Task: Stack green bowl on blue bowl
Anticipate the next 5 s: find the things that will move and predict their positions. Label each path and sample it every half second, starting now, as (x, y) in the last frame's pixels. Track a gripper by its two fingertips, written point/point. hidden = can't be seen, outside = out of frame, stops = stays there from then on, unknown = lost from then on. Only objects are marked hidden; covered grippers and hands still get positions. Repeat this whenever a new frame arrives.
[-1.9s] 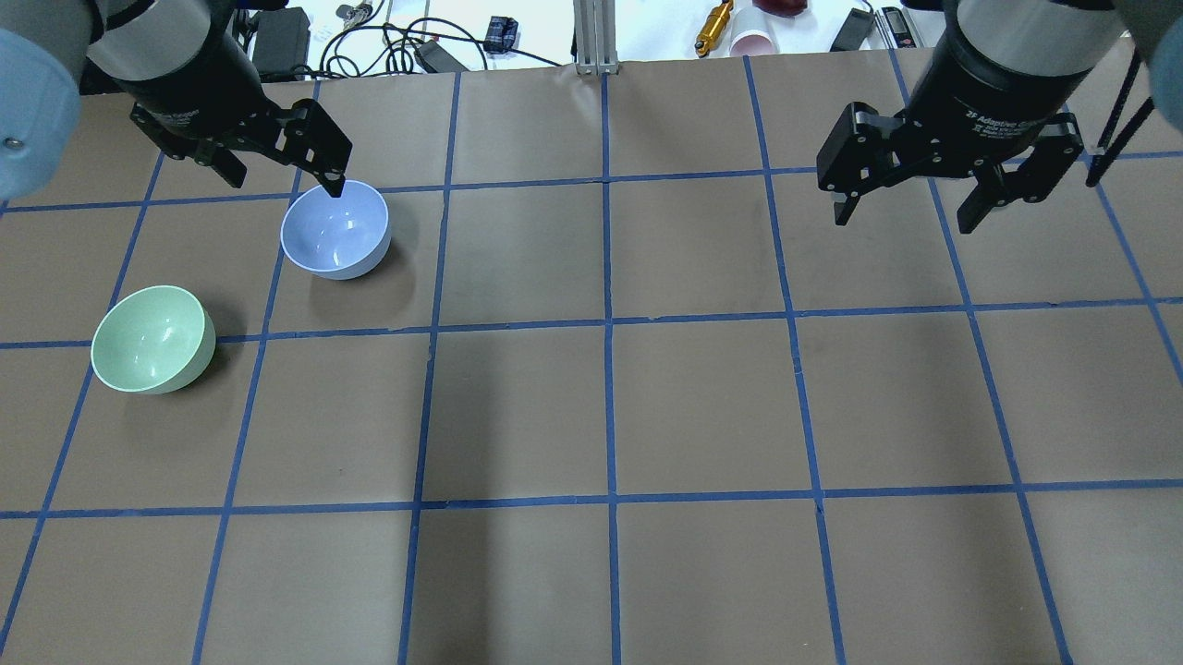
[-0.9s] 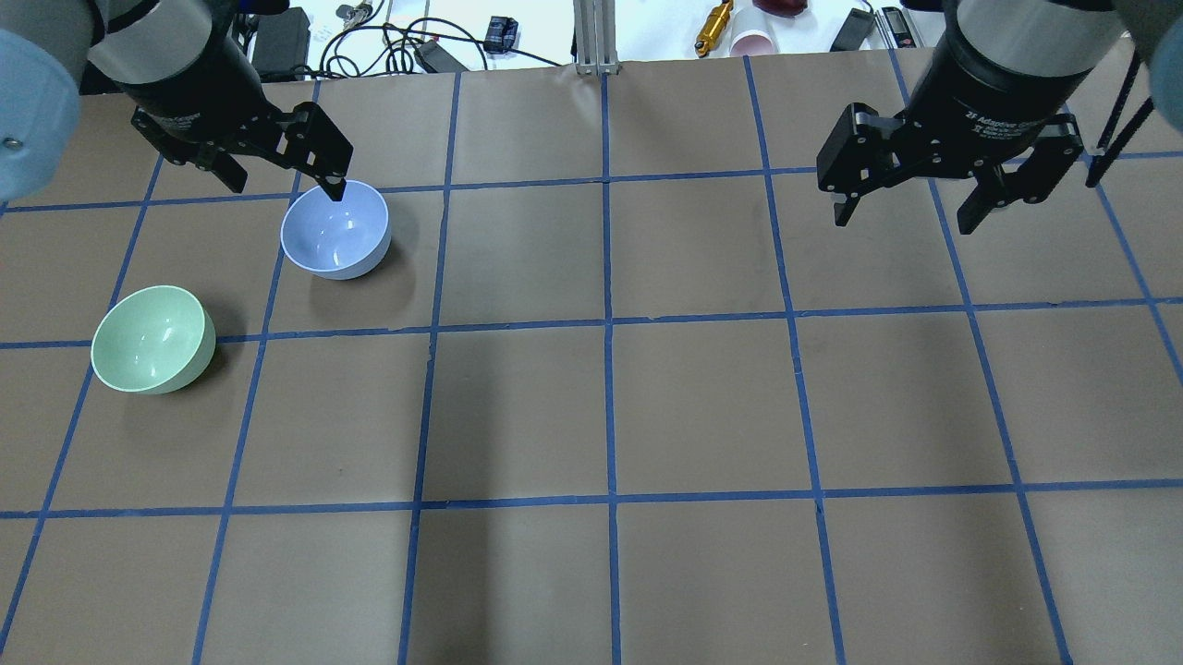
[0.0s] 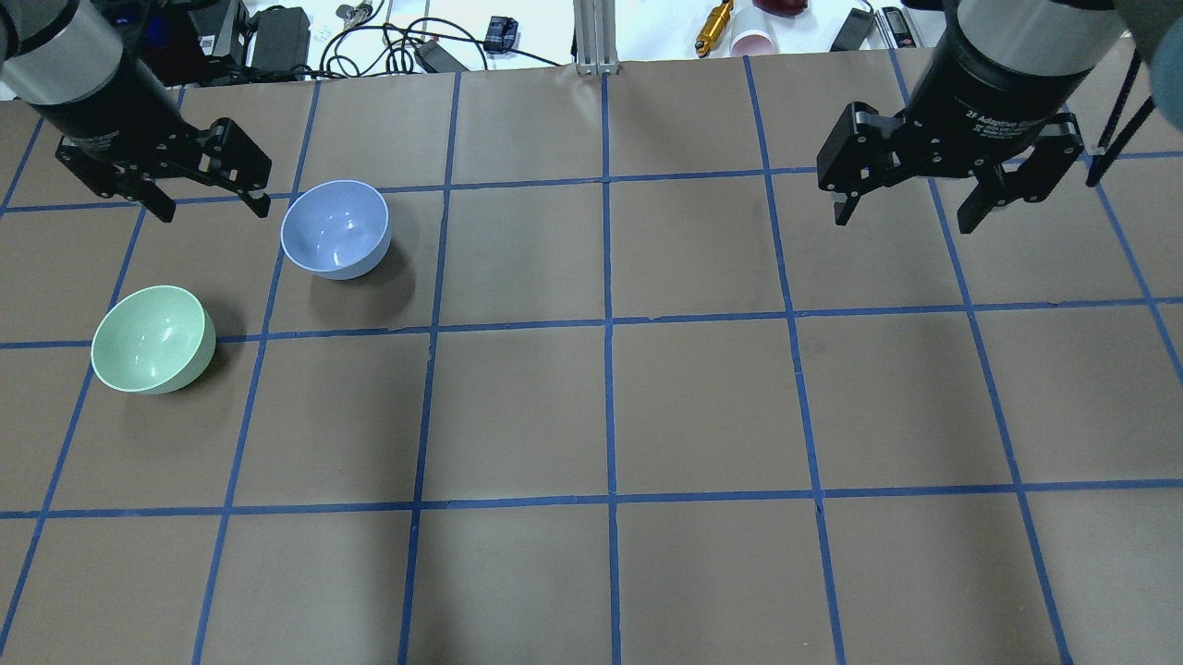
green bowl: (153, 340) (153, 340) (153, 340) (153, 340) (153, 340) (153, 340) (153, 340) (151, 344) (145, 347) (141, 333) (159, 285)
robot's left gripper: (177, 213)/(264, 209) (95, 251)/(176, 239) (28, 299)/(99, 285) (43, 323)/(100, 316) (70, 337)/(118, 336) (95, 355)/(139, 353) (119, 368)/(154, 367) (133, 369)/(147, 369) (132, 365)/(138, 365) (124, 355)/(130, 354) (135, 305)/(141, 304)

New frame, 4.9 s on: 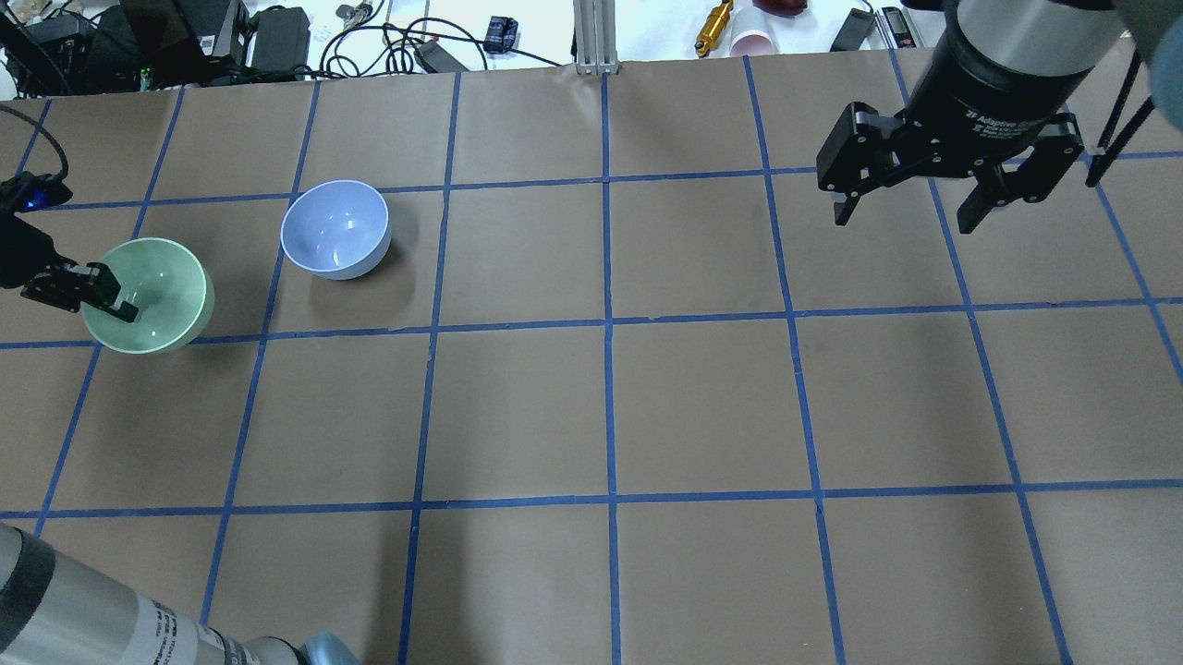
green bowl: (148, 296) (221, 232) (296, 202) (305, 201) (312, 200) (323, 209) (333, 222) stops
robot's left gripper: (131, 317)/(136, 316) (197, 261)/(202, 259) (273, 238)/(279, 235) (289, 236)/(295, 233) (291, 236)/(297, 233) (292, 238)/(298, 235) (273, 243)/(309, 225) (243, 233)/(296, 209) (224, 219)/(294, 201) (269, 216)/(356, 215) (264, 208)/(354, 214)

